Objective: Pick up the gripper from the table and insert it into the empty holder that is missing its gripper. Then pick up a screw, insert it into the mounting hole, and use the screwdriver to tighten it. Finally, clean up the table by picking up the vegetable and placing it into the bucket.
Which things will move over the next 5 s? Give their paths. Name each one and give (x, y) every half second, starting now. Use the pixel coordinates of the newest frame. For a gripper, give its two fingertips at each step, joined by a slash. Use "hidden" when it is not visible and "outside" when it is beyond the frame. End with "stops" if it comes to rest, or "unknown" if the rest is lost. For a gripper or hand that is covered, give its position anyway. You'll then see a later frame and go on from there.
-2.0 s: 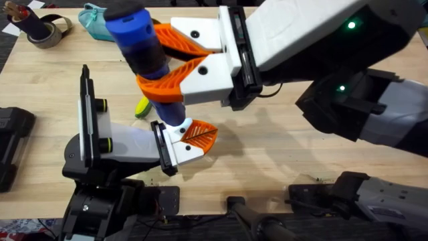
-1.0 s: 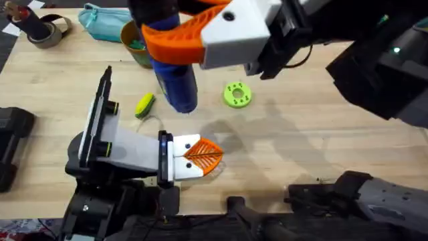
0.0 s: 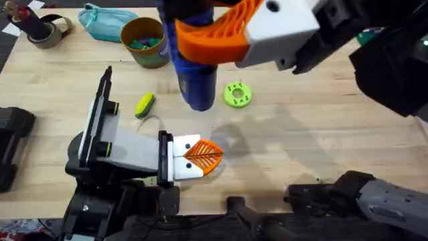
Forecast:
blue electric screwdriver: (191, 42) (185, 48) (182, 46) (167, 29) (147, 27) (145, 46) (147, 51) (143, 64) (146, 63) (148, 64) (151, 67)
left gripper: (223, 152)/(223, 154) (222, 146)/(222, 148) (215, 125)/(216, 127) (213, 120)/(214, 122) stops
right gripper: (176, 28)/(175, 0) (170, 37)/(167, 0) (168, 36)/(166, 0) (138, 7)/(138, 0) (110, 4)/(114, 0) (134, 58)/(129, 5) (140, 68)/(132, 15) (138, 88)/(130, 37) (140, 81)/(134, 34) (143, 81)/(136, 36) (145, 84)/(139, 40)

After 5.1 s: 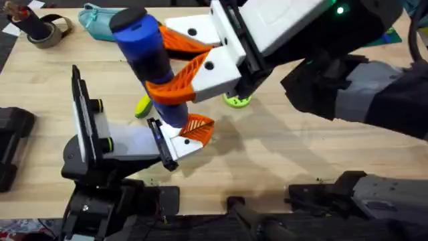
blue electric screwdriver: (151, 68) (151, 68) (151, 68) (151, 68) (152, 70) (152, 70) (152, 69) (158, 57) (192, 28) (249, 31) (290, 57)
right gripper: (146, 85)/(139, 41) (145, 85)/(139, 41) (144, 85)/(139, 41) (144, 85)/(140, 42) (144, 86)/(140, 43) (144, 86)/(140, 43) (144, 85)/(140, 43) (143, 57)/(144, 25) (168, 7)/(180, 0) (229, 25)/(246, 9) (270, 58)/(284, 34)

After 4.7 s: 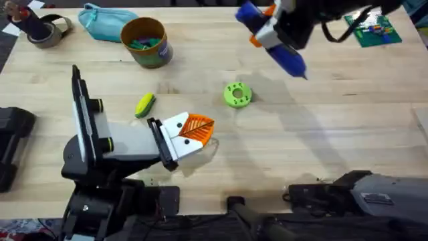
blue electric screwdriver: (271, 40) (302, 68) (302, 81) (302, 91) stops
left gripper: (213, 120)/(214, 122) (209, 114)/(211, 116) (204, 107)/(210, 114) (196, 97)/(213, 118) (171, 75)/(205, 97) (144, 62)/(187, 73) (119, 83)/(164, 86) (112, 93)/(156, 96) (111, 96)/(154, 100) stops
right gripper: (252, 42)/(269, 15) (282, 69)/(294, 47) (281, 85)/(294, 62) (281, 93)/(300, 63) (298, 82)/(333, 48) (314, 80)/(359, 50) (314, 99)/(356, 71) (314, 103)/(356, 75) (314, 103)/(356, 75) (313, 103)/(355, 75) (310, 99)/(352, 74)

